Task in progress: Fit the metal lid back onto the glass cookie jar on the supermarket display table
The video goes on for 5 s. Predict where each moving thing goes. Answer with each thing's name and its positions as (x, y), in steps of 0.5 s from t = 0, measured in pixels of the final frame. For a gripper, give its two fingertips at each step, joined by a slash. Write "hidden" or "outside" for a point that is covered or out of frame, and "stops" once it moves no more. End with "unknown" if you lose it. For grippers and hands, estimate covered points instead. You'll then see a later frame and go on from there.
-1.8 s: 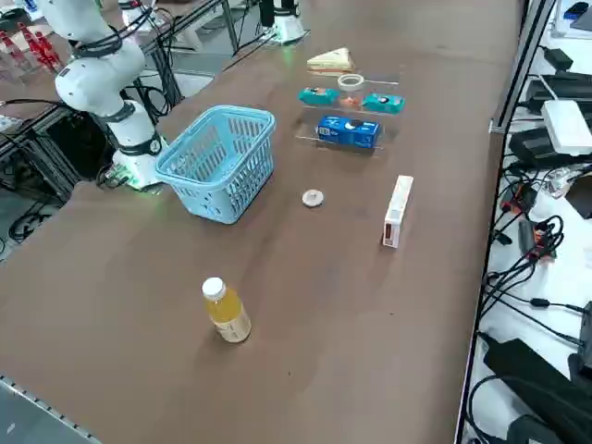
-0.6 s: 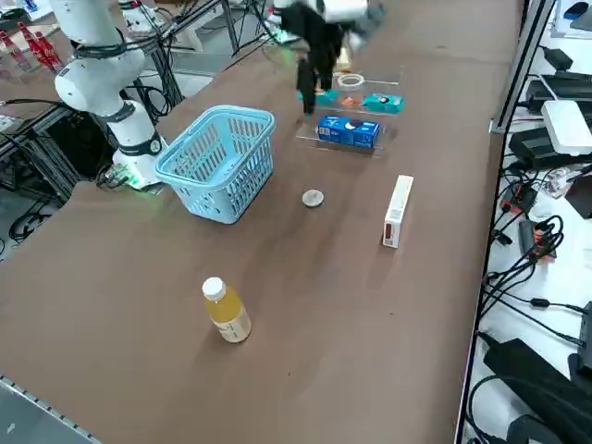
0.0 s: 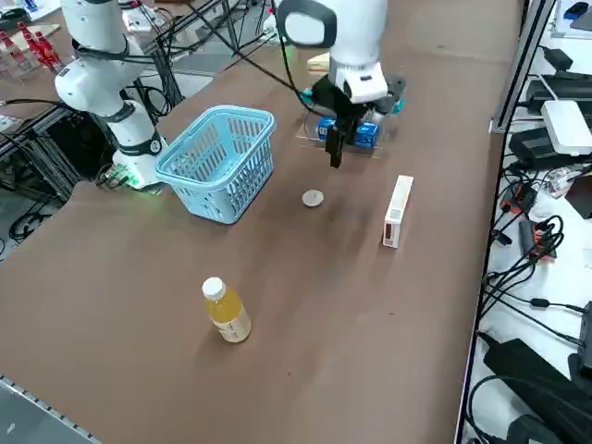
round metal lid: (313, 198) (313, 198) (313, 198) (313, 198) (313, 198) (313, 198) (313, 198) (313, 198) (314, 198) (331, 168) (348, 137)
black robot gripper: (335, 167)/(349, 145) (326, 185)/(339, 164) (317, 195)/(330, 174) (309, 197)/(323, 175) (304, 199)/(317, 177) (305, 201)/(318, 180) (306, 204)/(318, 183) (307, 204)/(317, 187) (310, 203)/(315, 192) (327, 172)/(333, 162) (344, 142)/(350, 132)

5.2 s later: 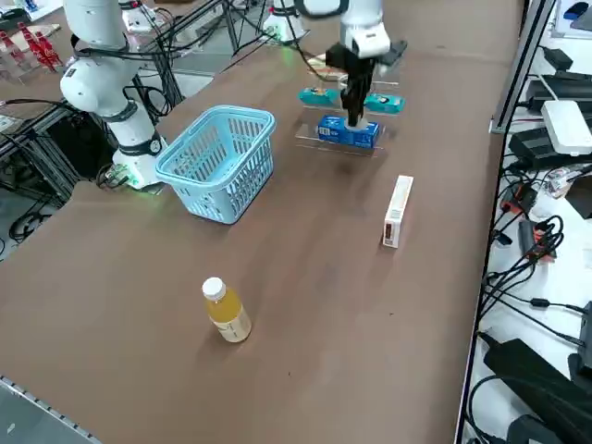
round metal lid: (356, 122) (358, 98) (361, 73) (356, 73) (353, 75) (350, 79) stops
black robot gripper: (352, 127)/(359, 117) (355, 102)/(362, 93) (358, 78)/(365, 68) (354, 76)/(362, 68) (350, 77)/(357, 69) (344, 80)/(352, 73) stops

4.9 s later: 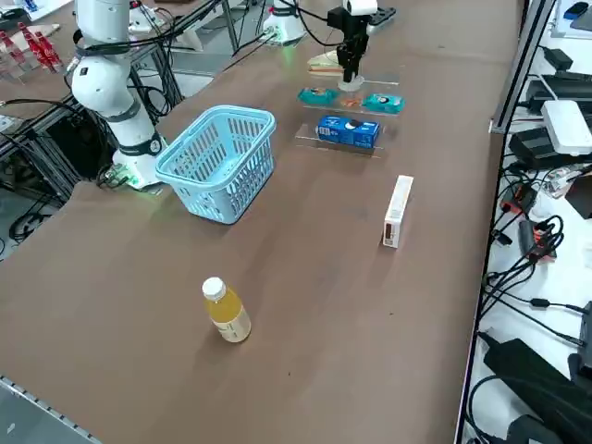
black robot gripper: (347, 82)/(355, 75) (347, 83)/(355, 75) (348, 83)/(355, 76) (348, 83)/(355, 76) (347, 83)/(355, 76) (347, 83)/(355, 76) (347, 84)/(355, 76) (347, 84)/(355, 77) (345, 79)/(355, 71) (344, 72)/(355, 63) (337, 64)/(351, 53)

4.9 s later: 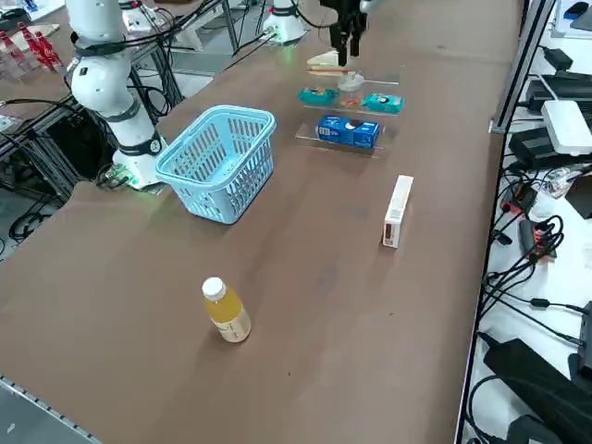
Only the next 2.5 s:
black robot gripper: (342, 67)/(354, 56) (323, 56)/(341, 43) (300, 54)/(321, 38) (278, 54)/(299, 37) (270, 37)/(291, 21) (266, 29)/(287, 13)

